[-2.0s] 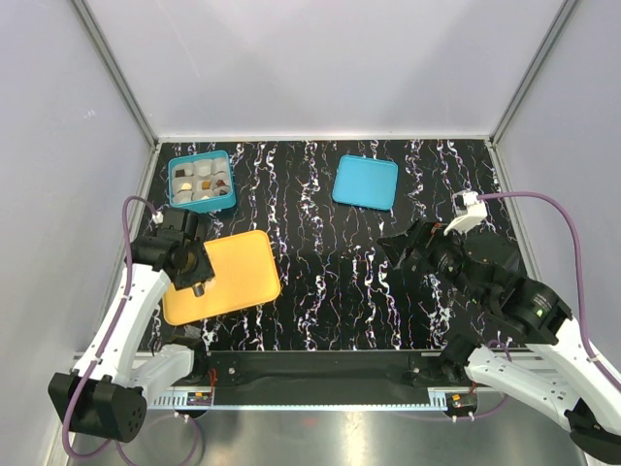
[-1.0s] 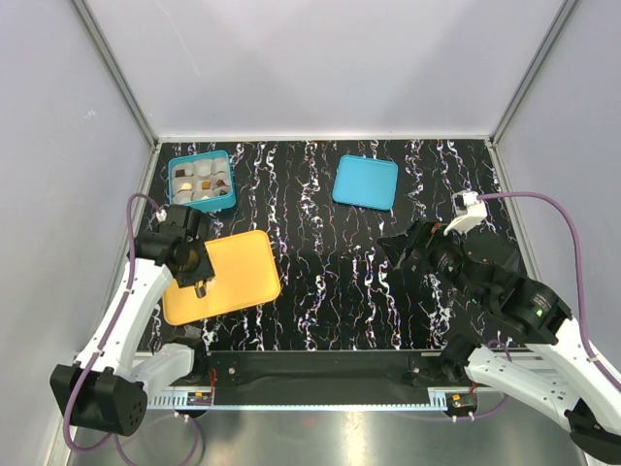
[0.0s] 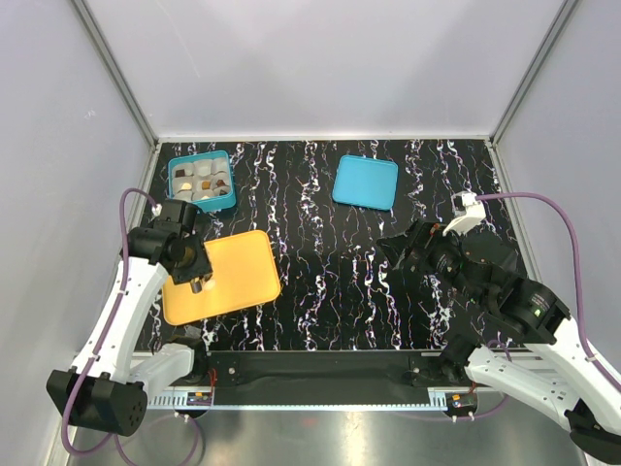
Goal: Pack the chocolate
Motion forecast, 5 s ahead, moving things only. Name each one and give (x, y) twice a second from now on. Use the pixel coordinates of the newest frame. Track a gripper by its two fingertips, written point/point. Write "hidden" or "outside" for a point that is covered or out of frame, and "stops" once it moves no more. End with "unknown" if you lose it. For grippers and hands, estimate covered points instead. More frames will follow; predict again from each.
metal tongs: (197, 262) (199, 267) (200, 265) (200, 223) (201, 185) (202, 161) (207, 166) (205, 162) (192, 186) (192, 238) (203, 258)
robot's left gripper: (193, 278)/(206, 274) (194, 284)/(209, 279) (197, 283)/(208, 279) (193, 264)/(203, 260) (198, 191)/(208, 188) (194, 173)/(204, 171) (198, 177)/(206, 175) (195, 172)/(208, 169) (183, 201)/(199, 196) (190, 254)/(206, 248) (198, 275)/(214, 269)
robot's right gripper: (377, 240)/(405, 241) (378, 241)/(406, 242) (380, 242)/(407, 242) (381, 243)/(409, 243) (373, 241)/(402, 242) (368, 235)/(398, 236) (363, 230)/(393, 231) (362, 229)/(394, 230) (370, 231)/(401, 232) (372, 241)/(401, 243) (372, 243)/(401, 244)

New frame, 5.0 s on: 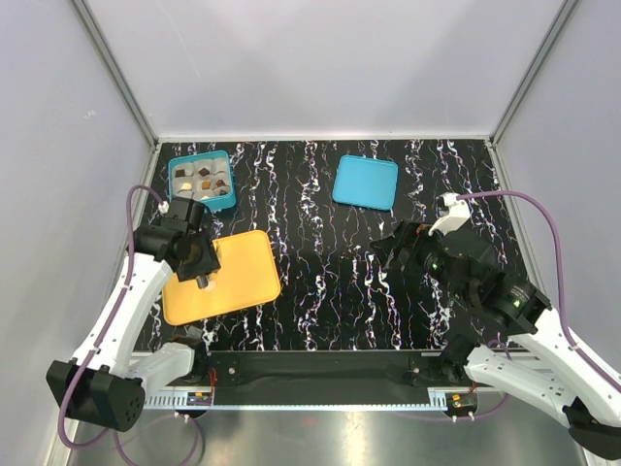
metal tongs: (203, 258) (202, 265) (204, 273) (202, 275) (203, 272) (204, 248) (204, 223) (208, 194) (215, 163) (216, 162) (220, 163)
robot's left gripper: (198, 275)/(214, 269) (192, 283)/(209, 276) (195, 292)/(212, 286) (195, 295)/(211, 289) (199, 294)/(212, 289) (200, 292)/(211, 289) (196, 277)/(206, 274) (205, 208)/(215, 205) (206, 174)/(215, 172) (208, 173)/(217, 172) (211, 175)/(224, 173)

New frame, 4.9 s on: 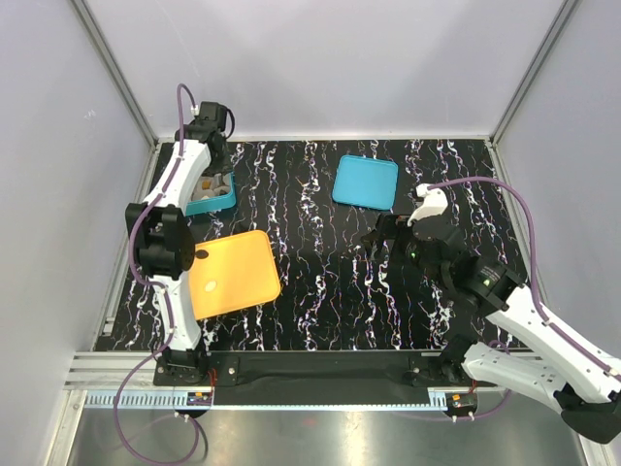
metal tongs: (220, 164) (220, 161) (226, 172) (270, 230) (312, 255) (339, 268) (344, 269) stops
robot's left gripper: (212, 175)/(222, 173) (209, 170)/(224, 168) (220, 182)/(236, 180) (266, 239)/(281, 238) (308, 262)/(325, 263) (324, 284)/(346, 286) (325, 282)/(357, 285) (276, 215)/(313, 210) (222, 227)/(260, 219) (256, 252)/(291, 253) (215, 233)/(254, 225)
robot's right gripper: (363, 238)/(395, 237) (362, 237)/(394, 237) (367, 243)/(399, 243) (379, 246)/(410, 248) (387, 220)/(422, 223) (394, 216)/(432, 223) (392, 218)/(429, 226) (388, 195)/(424, 203) (373, 165)/(402, 173) (370, 162)/(395, 171) (362, 162)/(382, 172)

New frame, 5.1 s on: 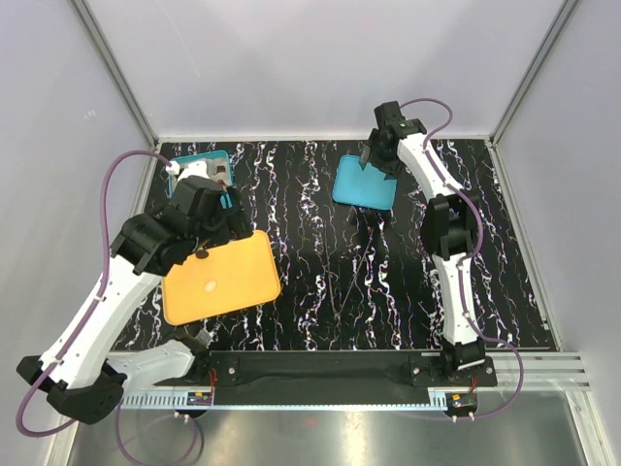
teal lid: (365, 183) (365, 183) (365, 183) (364, 182) (358, 173) (344, 144) (327, 152) (326, 150) (315, 166) (288, 163) (284, 164)
robot's left gripper: (210, 234)/(249, 224) (220, 214)/(259, 205) (216, 207)/(254, 197) (206, 185)/(243, 173) (223, 178)/(257, 167) (269, 168)/(298, 157) (290, 164)/(315, 151) (301, 167)/(308, 163) (304, 172)/(307, 170) (282, 170)/(284, 167) (283, 176)/(285, 173)
robot's right gripper: (364, 169)/(383, 178) (373, 187)/(390, 192) (393, 184)/(407, 189) (387, 194)/(396, 196) (385, 194)/(385, 194) (372, 163)/(372, 163) (356, 174)/(356, 174) (354, 174)/(354, 174) (345, 172)/(365, 173) (301, 209)/(321, 191) (308, 203)/(322, 186)

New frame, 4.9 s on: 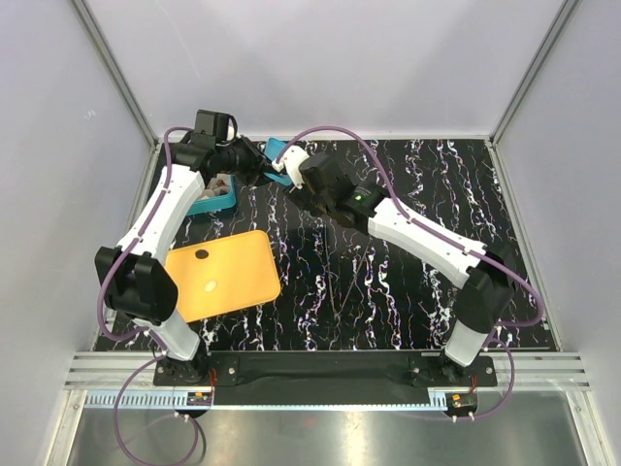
teal chocolate box: (202, 182) (202, 182) (202, 182) (202, 182) (202, 182) (202, 182) (203, 182) (227, 172) (258, 177) (269, 179) (269, 179)
teal lid: (284, 164) (283, 162) (289, 150) (300, 146) (297, 137) (301, 130) (305, 130) (307, 143) (301, 151) (280, 154) (267, 155)
dark diamond-shaped chocolate: hidden hidden (204, 172) (204, 172) (204, 172) (204, 172) (205, 171) (223, 162) (258, 165) hidden hidden
dark square chocolate: hidden hidden (221, 169) (221, 169) (221, 169) (221, 169) (221, 168) (239, 157) hidden hidden hidden
robot's left gripper: (283, 175)/(285, 172) (280, 175)/(283, 170) (241, 152)/(255, 129) (167, 176)/(184, 158) (158, 196)/(169, 187) (160, 197)/(171, 190) (170, 199)/(173, 197) (198, 191)/(200, 190) (235, 191)/(237, 191) (231, 195)/(246, 191) (219, 171)/(237, 161)
robot's right gripper: (308, 202)/(323, 186) (309, 199)/(309, 198) (308, 188)/(308, 188) (301, 170)/(301, 170) (298, 160)/(298, 160) (306, 158)/(306, 158) (309, 156)/(310, 156) (312, 168)/(313, 168) (316, 175)/(316, 175) (290, 179)/(291, 179) (280, 168)/(280, 168)

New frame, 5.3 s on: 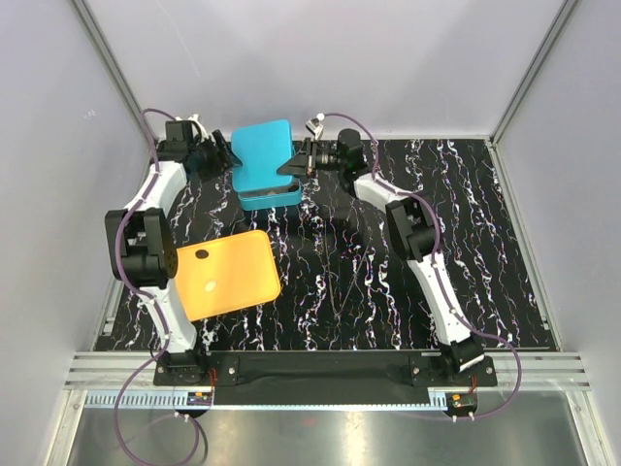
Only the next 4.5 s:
teal lid: (263, 156) (266, 164) (269, 168) (272, 170) stops
robot's left gripper: (224, 172)/(241, 163) (227, 182)/(242, 174) (231, 184)/(242, 178) (238, 182)/(248, 175) (241, 177)/(250, 171) (241, 174)/(251, 167) (240, 172)/(250, 165) (241, 161)/(247, 157) (241, 161)/(249, 156) (240, 159)/(250, 152)
robot's right gripper: (278, 174)/(278, 174) (280, 179)/(280, 179) (285, 180)/(285, 180) (298, 171)/(300, 175) (303, 171)/(306, 174) (306, 173)/(312, 177) (306, 172)/(312, 176) (301, 164)/(307, 168) (301, 164)/(306, 167) (299, 158)/(304, 161)

